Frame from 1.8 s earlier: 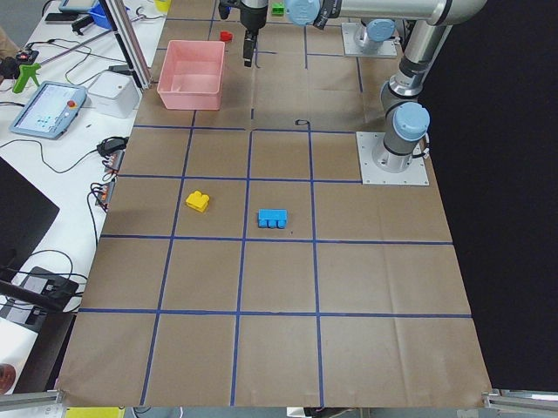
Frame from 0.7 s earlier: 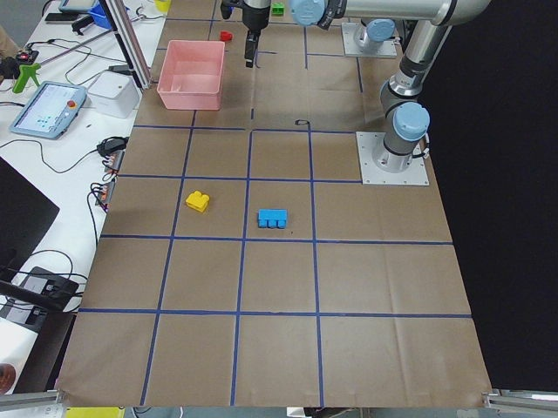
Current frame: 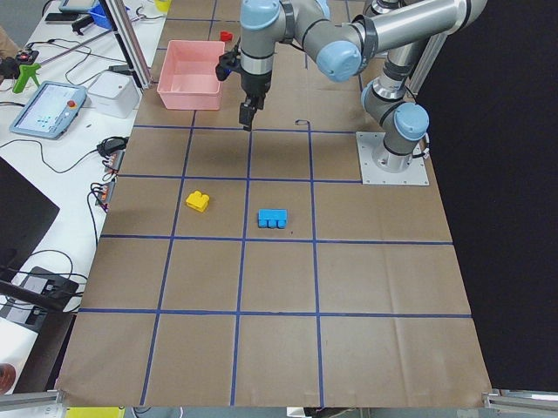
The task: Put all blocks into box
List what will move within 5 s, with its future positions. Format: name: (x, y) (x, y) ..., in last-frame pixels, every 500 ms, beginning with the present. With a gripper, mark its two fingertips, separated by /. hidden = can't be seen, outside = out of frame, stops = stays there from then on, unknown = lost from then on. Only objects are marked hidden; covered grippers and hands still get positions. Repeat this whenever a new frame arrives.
blue block: (272, 219) (272, 219) (272, 219) (272, 219) (272, 219) (272, 219) (272, 219) (272, 219) (271, 219) (263, 208) (242, 175)
robot's left gripper: (248, 128)/(258, 109) (269, 181)/(280, 158) (273, 197)/(277, 171) (268, 217)/(268, 192) (269, 229)/(267, 205) (270, 230)/(267, 207) (270, 231)/(268, 208) (269, 232)/(267, 210) (267, 228)/(265, 212) (264, 227)/(262, 212) (246, 204)/(246, 187)

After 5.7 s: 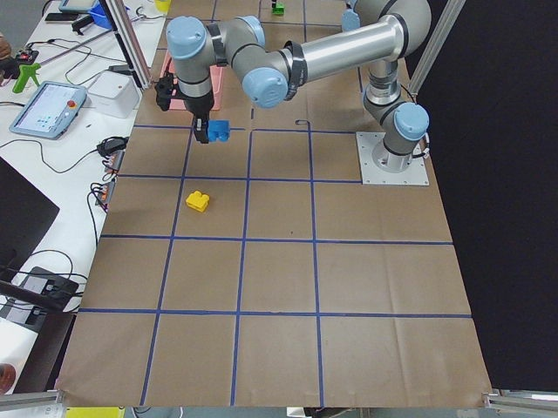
blue block: (214, 131) (208, 110) (203, 90) (197, 70) (193, 72) (190, 86) (189, 91) stops
green block: (277, 10) (277, 10) (277, 10) (277, 10) (277, 10) (277, 6) hidden hidden hidden hidden (200, 33)
robot's left gripper: (207, 144)/(208, 128) (180, 96)/(182, 83) (184, 68)/(186, 56) (190, 77)/(193, 67) (186, 79)/(189, 69) (180, 71)/(183, 56) (175, 69)/(178, 52) (171, 112)/(176, 92) (176, 160)/(188, 138) (178, 176)/(195, 156) (176, 192)/(193, 173)
robot's right gripper: (275, 7)/outside (273, 6)/outside (275, 10)/(276, 1) (278, 11)/(278, 1) (279, 11)/(279, 2) (280, 9)/(279, 3) outside outside outside (228, 5)/(229, 1) (197, 35)/(198, 31)

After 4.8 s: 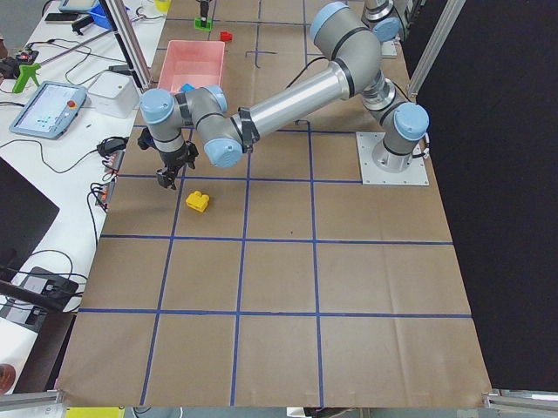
yellow block: (197, 201) (197, 201) (197, 201) (198, 202) (199, 202) (198, 202) (186, 193) (175, 184) (174, 153) (180, 111) (185, 69)
green block: (202, 24) (195, 50) (187, 77) stops
robot's left gripper: (175, 187)/(192, 168) (184, 199)/(200, 181) (191, 203)/(206, 186) (193, 208)/(208, 190) (197, 210)/(209, 194) (195, 209)/(205, 196) (194, 207)/(203, 196) (173, 195)/(183, 183) (162, 166)/(170, 153) (174, 111)/(174, 97) (190, 75)/(188, 63)
robot's right gripper: (205, 25)/(206, 21) (189, 41)/(190, 37) (186, 38)/(186, 32) (192, 27)/(193, 19) (219, 11)/(222, 0) (227, 24)/(230, 13) (226, 37)/(228, 26) (226, 39)/(229, 28) (228, 39)/(229, 35) (226, 17)/(226, 12) (228, 1)/outside

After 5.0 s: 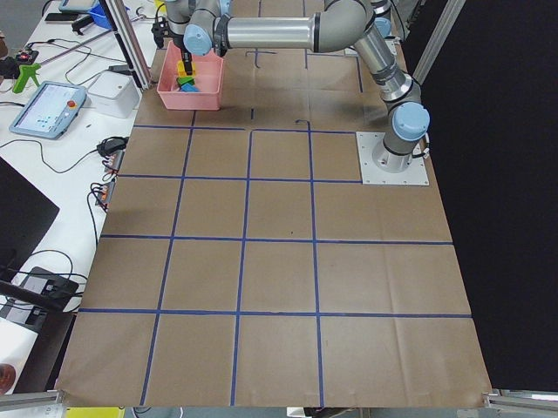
yellow block: (185, 69) (189, 72) (198, 76) (208, 81) stops
robot's left gripper: (190, 75)/(188, 63) (195, 79)/(194, 68) (190, 79)/(189, 63) (185, 86)/(187, 69) (216, 77)/(218, 59) (234, 68)/(236, 50) (240, 65)/(242, 47) stops
robot's right gripper: (228, 1)/outside (218, 18)/(217, 15) (207, 36)/(205, 34) (205, 37)/(201, 36) (205, 33)/(200, 32) (219, 14)/(217, 11) outside outside outside outside outside

